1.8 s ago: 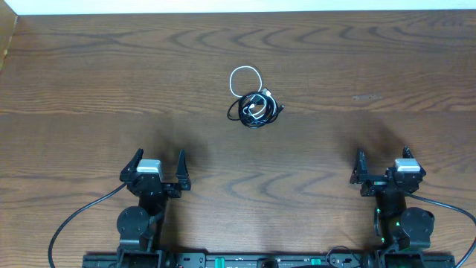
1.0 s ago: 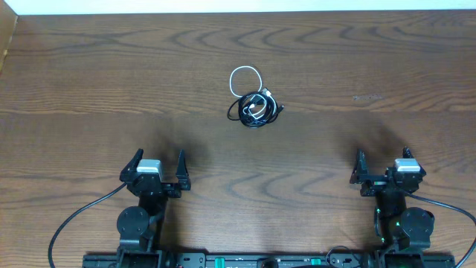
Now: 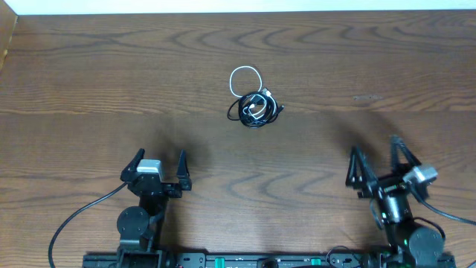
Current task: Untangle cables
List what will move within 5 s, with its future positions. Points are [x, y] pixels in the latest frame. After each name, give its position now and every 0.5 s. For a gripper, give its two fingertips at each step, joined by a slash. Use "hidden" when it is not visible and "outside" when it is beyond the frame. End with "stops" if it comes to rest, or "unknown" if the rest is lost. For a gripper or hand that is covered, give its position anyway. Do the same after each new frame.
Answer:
white cable: [251, 95] [251, 95] [251, 95] [251, 95] [251, 95] [251, 95] [251, 95] [255, 88] [259, 80] [263, 72] [273, 96]
thick black cable: [256, 109] [256, 109] [256, 109] [256, 109] [256, 109] [256, 109] [256, 109] [254, 101] [252, 90] [250, 79] [259, 102]
thin black cable: [257, 110] [257, 110] [257, 110] [257, 110] [257, 110] [257, 110] [257, 110] [256, 104] [255, 96] [254, 89] [266, 106]
robot's left gripper: [145, 150]/[184, 152] [154, 152]/[185, 149] [157, 142]/[191, 141] [196, 143]/[223, 135] [205, 152]/[230, 139] [202, 150]/[227, 138] stops
robot's right gripper: [353, 148]/[387, 137] [351, 162]/[364, 143] [337, 125]/[367, 116] [274, 120]/[304, 114] [256, 111]/[283, 108] [263, 96]/[279, 94] [264, 105]/[275, 104] [267, 105]/[268, 105] [264, 95]/[264, 95] [261, 58]/[261, 58] [276, 19]/[276, 19]

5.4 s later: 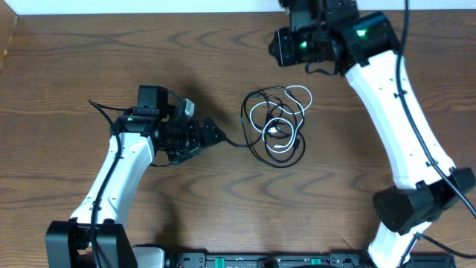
white cable: [281, 121] [281, 121] [279, 113] [277, 106] [278, 88] [284, 86] [287, 93] stops
thick black cable: [269, 128] [269, 128] [269, 115] [268, 102] [265, 68] [270, 48] [279, 48] [275, 48] [269, 50] stops
thin black cable: [278, 125] [278, 125] [277, 119] [276, 113] [268, 87] [271, 74] [276, 78] stops
robot's left gripper: [199, 149]/[225, 137] [199, 150]/[224, 137] [186, 153]/[209, 132] [186, 154]/[209, 133] [186, 159]/[209, 137] [186, 159]/[209, 138] [201, 142]/[221, 130] [190, 93]/[219, 103] [248, 78]/[273, 101] [269, 75]/[281, 86] [271, 78]/[278, 84]
robot's right gripper: [271, 53]/[278, 52] [239, 104]/[266, 99] [237, 114]/[248, 111] [240, 98]/[240, 98] outside outside outside outside outside outside outside

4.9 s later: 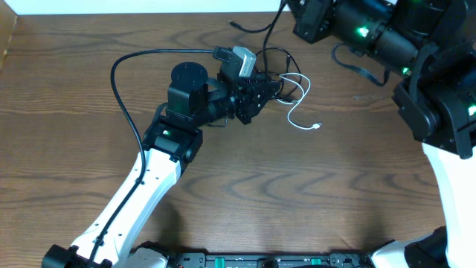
white cable: [287, 95] [287, 95] [287, 95] [287, 95] [287, 95] [288, 97] [289, 121] [257, 163] [252, 167] [247, 167] [237, 147]
thick black cable: [270, 50] [272, 48] [275, 48] [274, 49] [274, 48] [277, 47] [251, 69] [225, 80] [212, 80] [199, 78] [177, 76]
thin black cable: [277, 79] [277, 79] [277, 79] [277, 79] [277, 79] [277, 80] [274, 98] [254, 147] [256, 146] [278, 140] [314, 130]
robot's left gripper: [271, 78]/[278, 84] [271, 78]/[279, 84] [272, 77]/[278, 83] [276, 78]/[282, 84] [277, 79]/[281, 83] [279, 78]/[279, 79] [258, 51]/[259, 51] [234, 26]/[235, 26] [224, 15]/[225, 15] [201, 7]/[202, 7] [170, 22]/[171, 21]
robot's right gripper: outside outside outside outside outside outside [337, 7]/[378, 16] [279, 81]/[315, 81] [240, 129]/[258, 126] [274, 134]/[274, 134] [306, 105]/[315, 108]

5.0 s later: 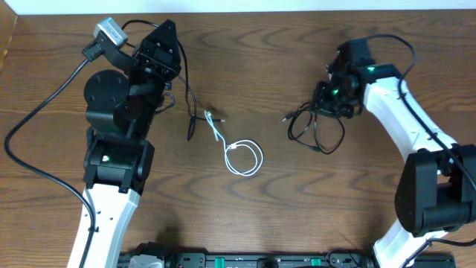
thick black cable: [176, 77] [181, 69] [181, 68] [181, 69] [184, 73] [183, 63] [179, 36] [169, 17] [126, 41] [102, 54] [101, 54]
thin black cable: [315, 130] [299, 137] [295, 137] stops
robot's left gripper: [170, 24]/[171, 23] [185, 10]/[186, 10] [184, 11]/[184, 10] [183, 11]/[183, 10] [184, 13]/[184, 12] [180, 10]/[181, 9] outside outside outside [48, 53]/[78, 39] [84, 63]/[110, 50]
robot's right gripper: [309, 108]/[314, 109] [247, 117]/[268, 116] [224, 130]/[246, 125] [223, 122]/[239, 121] [239, 116]/[239, 116] [267, 109]/[285, 112] [276, 105]/[302, 112] [278, 122]/[306, 129] [271, 139]/[299, 144] [257, 141]/[286, 144] [256, 143]/[288, 146]

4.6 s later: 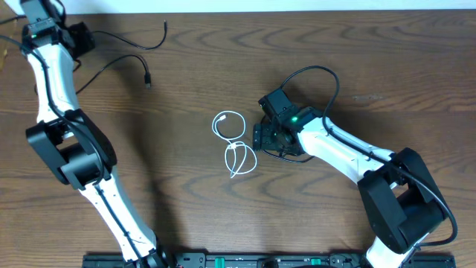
thick black cable: [102, 54] [100, 55] [99, 56] [98, 54] [98, 49] [98, 49] [98, 49] [98, 49] [98, 49] [100, 47] [106, 43]
robot's left gripper: [69, 50]/[93, 38] [69, 75]/[97, 60] [46, 100]/[66, 75] [64, 93]/[67, 86] [49, 70]/[62, 48] [42, 72]/[64, 48] [110, 58]/[131, 42] [139, 76]/[160, 67] [136, 79]/[153, 72] [142, 66]/[144, 65] [144, 34]/[151, 30]
robot's right gripper: [256, 142]/[286, 145] [259, 142]/[291, 144] [262, 140]/[295, 140] stops

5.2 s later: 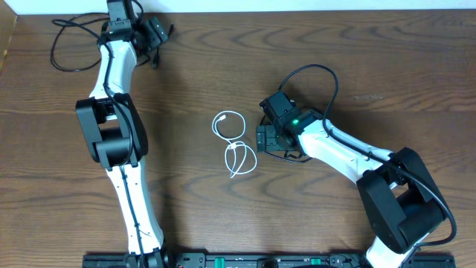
robot's left gripper: [138, 49]/[162, 33] [131, 49]/[158, 28] [194, 109]/[227, 99] [204, 125]/[239, 122] [223, 150]/[255, 154] [229, 159]/[249, 162] [238, 161]/[247, 162] [239, 160]/[247, 161] [240, 153]/[247, 154] [236, 157]/[242, 157] [234, 156]/[244, 157]
robot's right gripper: [262, 141]/[295, 140] [263, 138]/[296, 138] [312, 105]/[349, 114] [364, 86]/[398, 107] [374, 89]/[408, 110] stops

